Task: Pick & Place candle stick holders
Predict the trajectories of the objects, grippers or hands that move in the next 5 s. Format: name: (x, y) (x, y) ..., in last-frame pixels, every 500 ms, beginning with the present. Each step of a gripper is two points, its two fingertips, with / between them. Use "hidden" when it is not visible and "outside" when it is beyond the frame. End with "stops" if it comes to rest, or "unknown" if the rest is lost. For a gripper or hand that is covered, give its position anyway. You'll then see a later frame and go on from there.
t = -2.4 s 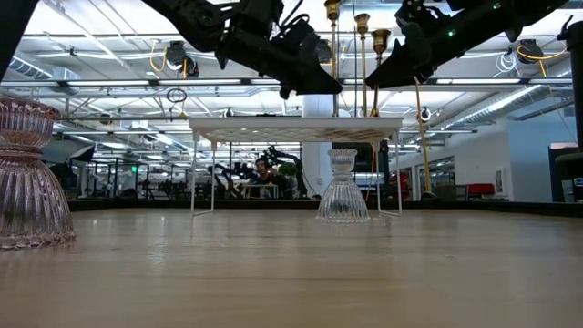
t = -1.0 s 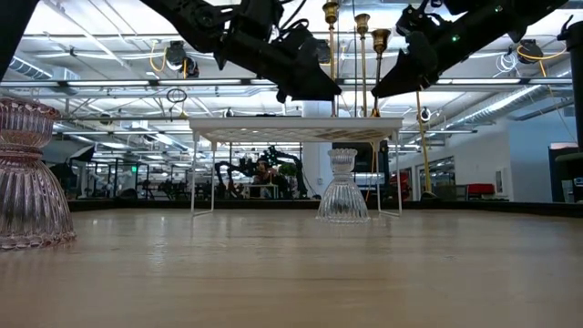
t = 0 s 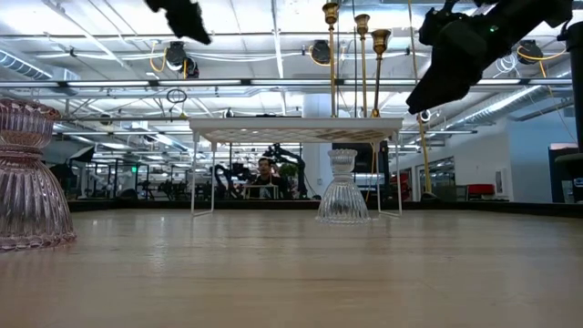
pink glass candle holder: (17, 176) (17, 176) (17, 176) (17, 176) (40, 178) (49, 179) (83, 179) (87, 179) (102, 171) (174, 120) (221, 62)
robot's left gripper: (210, 44)/(202, 30) (149, 50)/(123, 24) (95, 104)/(44, 83) (53, 89)/outside (70, 120)/outside (94, 144)/(33, 135) (140, 150)/(98, 143) (137, 157)/(95, 148) (130, 168)/(106, 165) (200, 101)/(193, 95) (229, 36)/(233, 29)
robot's right gripper: (409, 98)/(412, 106) (413, 98)/(412, 111) (402, 80)/(399, 99) (405, 70)/(401, 91) (405, 70)/(401, 91) (405, 70)/(401, 91) (406, 71)/(401, 91) (406, 73)/(401, 93) stops

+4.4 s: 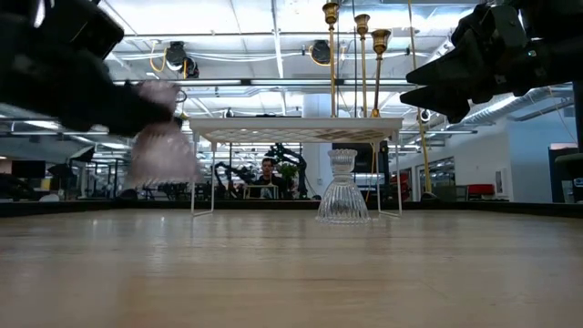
pink glass candle holder: (162, 135) (220, 58) (222, 78) (224, 97) stops
clear glass candle holder: (343, 188) (343, 188) (343, 188) (343, 188) (343, 188) (343, 188) (343, 188) (343, 188) (343, 188) (331, 188) (319, 188)
robot's left gripper: (185, 125)/(175, 119) (227, 47)/(231, 39) (241, 68)/(248, 64) (233, 99)/(243, 96) (229, 104)/(243, 102) (224, 80)/(237, 79) (216, 36)/(226, 30) (214, 6)/outside (208, 12)/outside (222, 42)/(219, 25) (223, 35)/(221, 18)
robot's right gripper: (406, 74)/(401, 93) (407, 77)/(402, 95) (408, 83)/(403, 101) (409, 88)/(404, 105) (411, 87)/(404, 104) (401, 79)/(392, 101) (359, 101)/(355, 119) (353, 138)/(360, 148) (356, 149)/(365, 155) (348, 151)/(356, 160) (320, 178)/(332, 180)

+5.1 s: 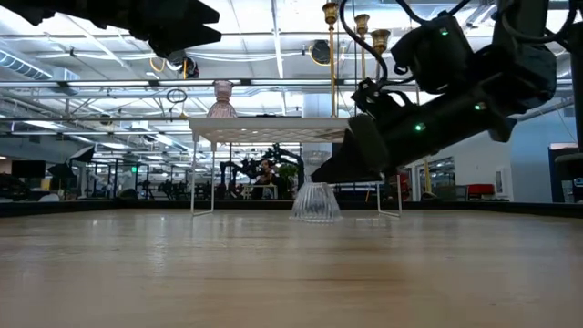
clear glass candle holder: (316, 188) (297, 187) (288, 186) (281, 186) (281, 186) (281, 185) (276, 126) (283, 73) (287, 83) (280, 75) (274, 68)
robot's left gripper: (223, 35)/(221, 19) (223, 37)/(220, 21) (222, 38)/(219, 21) (222, 37)/(218, 20) (221, 35)/(216, 16) (220, 34)/(216, 16) (220, 34)/(215, 15) (222, 24)/(215, 3) (222, 24)/(215, 5) (222, 23)/(215, 4) (223, 12)/outside
robot's right gripper: (316, 177)/(328, 179) (294, 180)/(303, 183) (294, 174)/(299, 176) (292, 171)/(299, 173) (266, 156)/(279, 163) (272, 164)/(280, 167) (265, 107)/(272, 114) (272, 45)/(280, 51) (281, 71)/(291, 73) (269, 60)/(278, 65) (267, 52)/(277, 58)

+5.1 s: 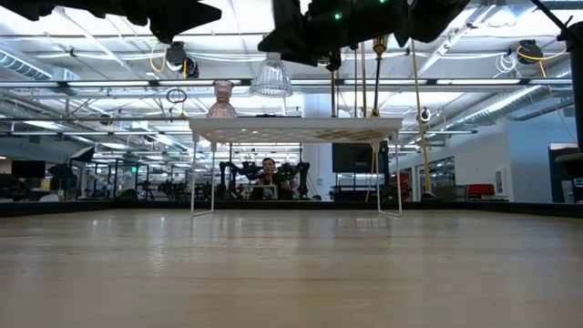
clear glass candle holder: (272, 67) (270, 79) (267, 91) (266, 98) stops
robot's left gripper: (223, 12)/outside (224, 10)/outside (224, 10)/outside (224, 10)/outside (224, 10)/outside (224, 11)/outside (223, 20)/(222, 2) (255, 41)/(264, 28) (304, 59)/(311, 56) (289, 89)/(290, 89) (290, 89)/(290, 89)
robot's right gripper: (265, 48)/(275, 54) (258, 75)/(268, 79) (259, 84)/(269, 88) (258, 83)/(271, 86) (260, 83)/(275, 86) (254, 59)/(271, 63) (273, 2)/(283, 7) (360, 0)/(361, 12) (385, 4)/(384, 17) stops

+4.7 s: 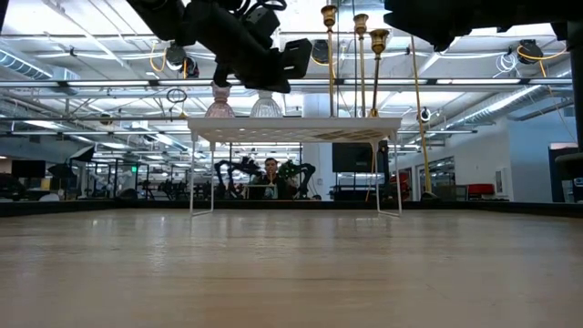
robot's left gripper: (289, 90)/(290, 89) (291, 89)/(292, 89) (286, 104)/(286, 104) (275, 104)/(278, 105) (278, 99)/(281, 100) (292, 52)/(296, 50) (299, 43)/(309, 32) (303, 33)/(312, 19) (304, 29)/(314, 15) (302, 14)/outside (282, 4)/outside
robot's right gripper: (385, 4)/(384, 17) (385, 4)/(384, 17) (385, 4)/(384, 17) (385, 4)/(384, 17) outside/(384, 11) outside/(408, 14) outside outside outside outside outside/(375, 15)

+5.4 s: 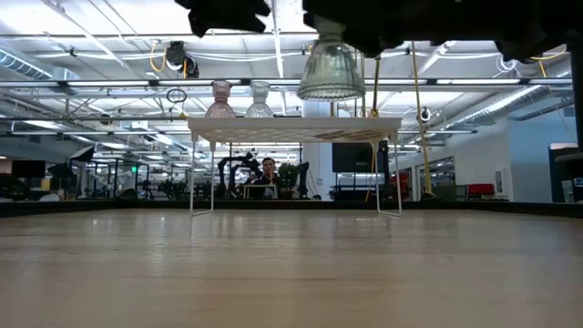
green glass candle holder: (332, 57) (329, 114) (330, 161) (337, 185) (342, 186) (349, 186) (359, 186) (359, 185) (359, 185) (361, 181) (352, 168)
robot's left gripper: (267, 29)/(271, 15) (272, 85)/(279, 77) (272, 91)/(280, 82) (272, 91)/(280, 81) (273, 103)/(282, 96) (333, 164)/(351, 160) (343, 168)/(361, 166) (354, 167)/(370, 163) (356, 160)/(376, 156) (360, 159)/(372, 156) (358, 146)/(371, 142)
robot's right gripper: (306, 5)/(307, 18) (300, 67)/(304, 77) (314, 118)/(318, 126) (313, 149)/(319, 154) (310, 89)/(314, 101) (387, 34)/(375, 58) (424, 98)/(408, 116) (405, 151)/(401, 161) (399, 155)/(396, 166) stops

